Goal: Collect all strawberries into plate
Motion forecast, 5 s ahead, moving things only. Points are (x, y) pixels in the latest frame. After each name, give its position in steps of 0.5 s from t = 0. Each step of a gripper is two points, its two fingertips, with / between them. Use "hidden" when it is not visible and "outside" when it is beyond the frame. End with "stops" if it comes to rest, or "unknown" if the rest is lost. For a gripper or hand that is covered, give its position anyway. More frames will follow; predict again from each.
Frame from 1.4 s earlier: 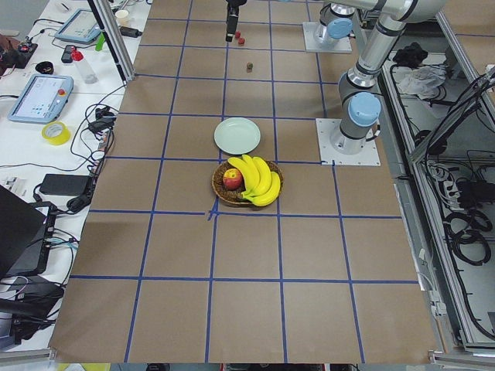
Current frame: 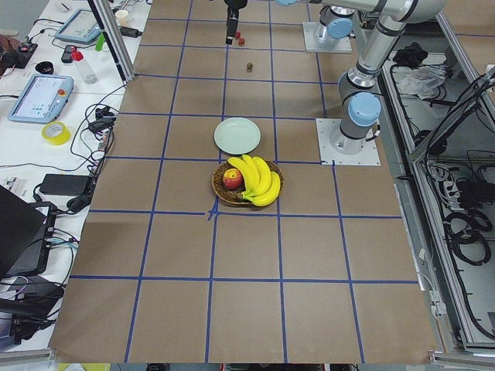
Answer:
red strawberry: (249, 66) (249, 66) (249, 66) (249, 66) (249, 66) (247, 71) (243, 80) (239, 89) (240, 92) (240, 96) (241, 97)
robot's left gripper: (228, 45)/(229, 29) (227, 45)/(227, 29) (227, 45)/(228, 29) (228, 45)/(228, 29) (228, 45)/(228, 29) (228, 46)/(228, 30) (228, 46)/(228, 30) (228, 46)/(228, 30) (228, 46)/(228, 30) (227, 49)/(228, 33) (222, 54)/(223, 38)
robot's right gripper: outside outside (238, 20)/(237, 9) (244, 59)/(244, 49) (250, 71)/(250, 61) (249, 71)/(249, 67) (243, 79)/(244, 76) (239, 93)/(240, 89) (235, 79)/(236, 69) (232, 51)/(235, 41) (236, 45)/(237, 37)

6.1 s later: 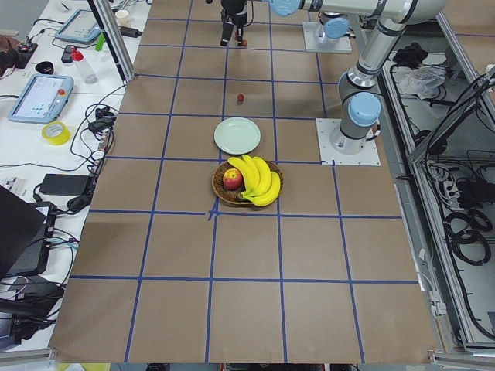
red strawberry: (244, 43) (241, 49) (239, 55) (237, 62) (234, 78) (232, 87) stops
robot's left gripper: (223, 47)/(224, 30) (223, 47)/(224, 31) (223, 47)/(224, 30) (223, 47)/(224, 30) (223, 48)/(225, 31) (223, 48)/(225, 32) (225, 49)/(226, 33) (227, 61)/(228, 44) (227, 90)/(227, 74) (229, 100)/(229, 86) (234, 104)/(234, 91)
robot's right gripper: (240, 48)/(240, 45) (238, 47)/(238, 46) (236, 49)/(236, 48) (231, 66)/(231, 65) (227, 84)/(228, 83) (227, 88)/(229, 82) (222, 63)/(225, 52) (226, 41)/(226, 31) (232, 35)/(231, 26) (238, 40)/(237, 32) (238, 40)/(237, 36)

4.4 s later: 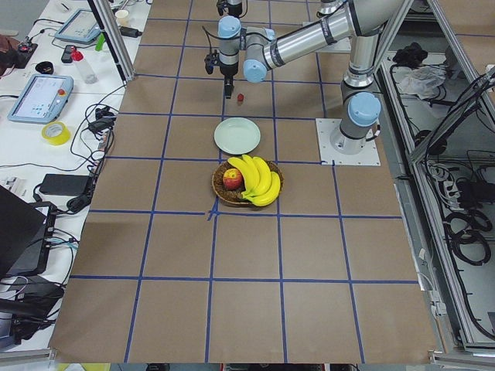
red strawberry: (241, 97) hidden hidden hidden hidden hidden hidden hidden (240, 148) stops
robot's left gripper: (229, 99)/(229, 85) (233, 103)/(233, 90) (239, 107)/(239, 95) (241, 106)/(241, 98) (239, 105)/(239, 100) (234, 118)/(234, 113) (233, 136)/(233, 130) (230, 143)/(231, 137) (228, 141)/(230, 128) (226, 111)/(226, 97) (235, 94)/(233, 81)
robot's right gripper: (238, 40)/(237, 31) (238, 40)/(238, 36) (236, 44)/(235, 41) (237, 58)/(238, 55) (241, 73)/(242, 70) (242, 82)/(243, 80) (239, 88)/(240, 85) (233, 73)/(236, 65) (223, 26)/(227, 17) outside outside

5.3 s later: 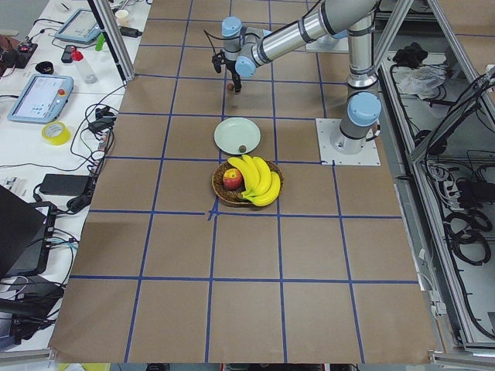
red strawberry: hidden hidden hidden hidden hidden (236, 132) (244, 132) (251, 133) stops
robot's left gripper: (237, 93)/(234, 81) (239, 95)/(236, 84) (239, 92)/(237, 87) (237, 93)/(235, 88) (233, 109)/(232, 104) (237, 137)/(237, 132) (238, 141)/(238, 129) (229, 115)/(229, 100) (226, 96)/(227, 82) (227, 94)/(228, 81) (229, 91)/(230, 85)

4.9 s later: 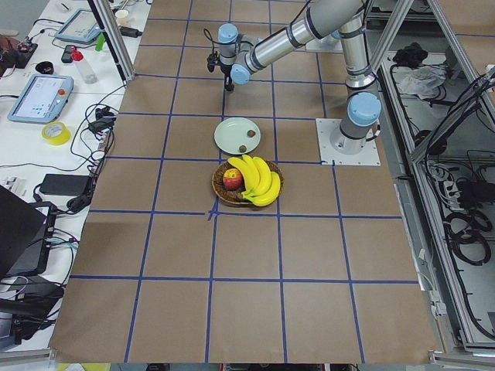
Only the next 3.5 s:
red strawberry: (230, 88) (230, 85) (227, 92) (223, 107) (226, 122) (230, 137) (233, 148) (233, 148)
robot's left gripper: (228, 93)/(230, 83) (230, 89)/(230, 84) (224, 92)/(225, 87) (224, 113)/(225, 108) (233, 133)/(234, 127) (230, 134)/(232, 120) (222, 89)/(224, 75) (226, 48)/(230, 35)

